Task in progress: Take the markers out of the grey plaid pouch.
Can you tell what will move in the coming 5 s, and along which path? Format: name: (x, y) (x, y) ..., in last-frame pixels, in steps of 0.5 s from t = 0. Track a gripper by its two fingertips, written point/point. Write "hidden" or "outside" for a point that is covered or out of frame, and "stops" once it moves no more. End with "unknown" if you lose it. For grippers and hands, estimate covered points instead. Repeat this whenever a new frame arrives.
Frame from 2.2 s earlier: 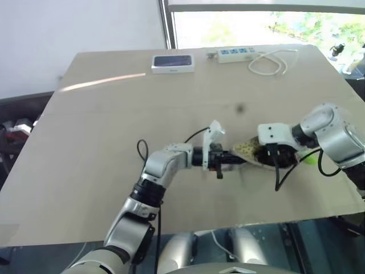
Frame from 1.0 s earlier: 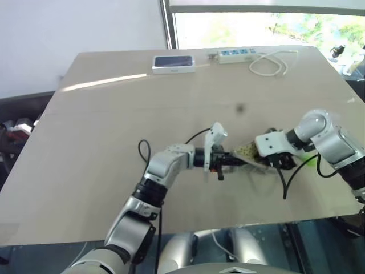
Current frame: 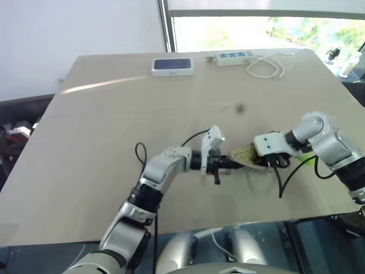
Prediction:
left gripper: (245, 166)/(244, 163) (243, 159)/(242, 156) (237, 163)/(236, 160) (241, 162)/(240, 159) (241, 163)/(240, 160) (241, 164)/(240, 161) (239, 165)/(238, 162) (235, 168)/(234, 166) (236, 170)/(235, 167) (238, 178)/(238, 175) (239, 178)/(238, 176)
right gripper: (246, 162)/(248, 155) (245, 158)/(245, 154) (245, 157)/(244, 154) (243, 157)/(242, 153) (243, 159)/(242, 153) (243, 160)/(243, 154) (244, 161)/(244, 157) (245, 165)/(245, 161) (244, 166)/(244, 162) (245, 172)/(244, 167) (244, 173)/(245, 165)

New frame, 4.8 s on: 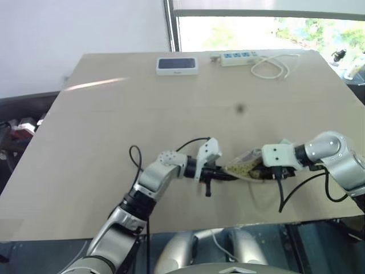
grey plaid pouch: (257, 163) (256, 163) (256, 163) (256, 162) (256, 160) (255, 157) (254, 154) (252, 152) (253, 150) (256, 147) (260, 143)
left gripper: (239, 179)/(238, 176) (238, 178)/(238, 175) (239, 177)/(238, 174) (237, 174)/(236, 171) (232, 170)/(231, 167) (231, 168)/(231, 165) (234, 166)/(233, 163) (236, 165)/(235, 162) (238, 158)/(237, 155) (236, 155)/(235, 152) (236, 151)/(235, 148)
right gripper: (244, 173)/(244, 167) (244, 174)/(245, 163) (243, 173)/(244, 164) (243, 172)/(244, 166) (247, 170)/(247, 166) (248, 167)/(248, 163) (241, 163)/(241, 158) (240, 161)/(241, 154) (240, 156)/(242, 151) (241, 153)/(242, 148) (245, 151)/(246, 147)

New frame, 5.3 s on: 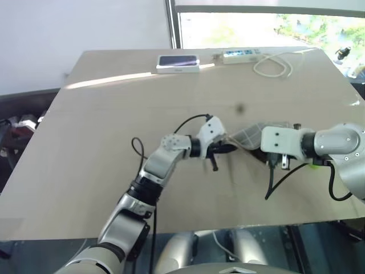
grey plaid pouch: (262, 141) (263, 141) (261, 143) (261, 149) (262, 150) (263, 154) (265, 158) (269, 156) (271, 154) (269, 151) (267, 150)
left gripper: (238, 148)/(236, 145) (239, 141)/(238, 139) (241, 136)/(240, 133) (242, 142)/(240, 139) (243, 149)/(241, 146) (244, 148)/(243, 145) (245, 153)/(244, 150) (248, 151)/(246, 148) (248, 149)/(246, 146) (243, 151)/(242, 148) (244, 152)/(243, 149)
right gripper: (248, 150)/(249, 146) (252, 148)/(253, 144) (254, 148)/(255, 143) (255, 148)/(255, 144) (255, 148)/(255, 144) (256, 152)/(256, 148) (257, 160)/(257, 156) (269, 159)/(269, 154) (283, 121)/(282, 116) (280, 140)/(282, 134) (266, 156)/(267, 151)

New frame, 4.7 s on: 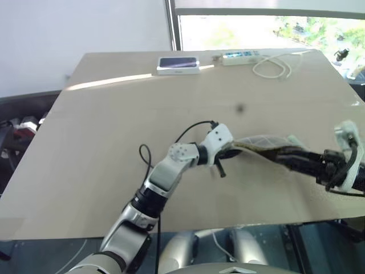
grey plaid pouch: (267, 150) (268, 151) (268, 151) (270, 151) (273, 149) (275, 148) (278, 152) (281, 151) (274, 144) (272, 141) (270, 138)
left gripper: (242, 151)/(241, 148) (245, 153)/(243, 150) (247, 154)/(246, 151) (250, 155)/(249, 152) (253, 155)/(252, 152) (255, 156)/(254, 153) (260, 156)/(258, 154) (257, 153)/(256, 150) (254, 153)/(253, 150) (253, 149)/(252, 146) (253, 145)/(251, 142)
right gripper: (270, 158)/(271, 152) (263, 155)/(265, 151) (257, 153)/(258, 149) (256, 155)/(258, 148) (259, 158)/(263, 147) (260, 157)/(263, 148) (262, 154)/(263, 149) (262, 151)/(263, 147) (263, 150)/(264, 145) (266, 148)/(267, 144) (269, 147)/(271, 142)

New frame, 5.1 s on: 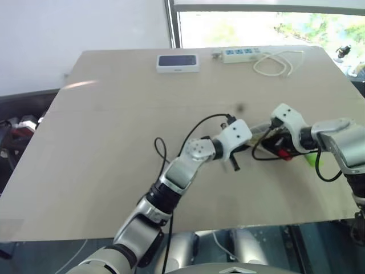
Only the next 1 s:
grey plaid pouch: (270, 137) (269, 132) (241, 120)
red and black marker: (275, 148) (288, 152) (288, 152)
left gripper: (253, 144)/(251, 141) (247, 142)/(246, 139) (218, 132)/(217, 129)
right gripper: (269, 147)/(271, 142) (280, 148)/(282, 144) (284, 152)/(286, 147)

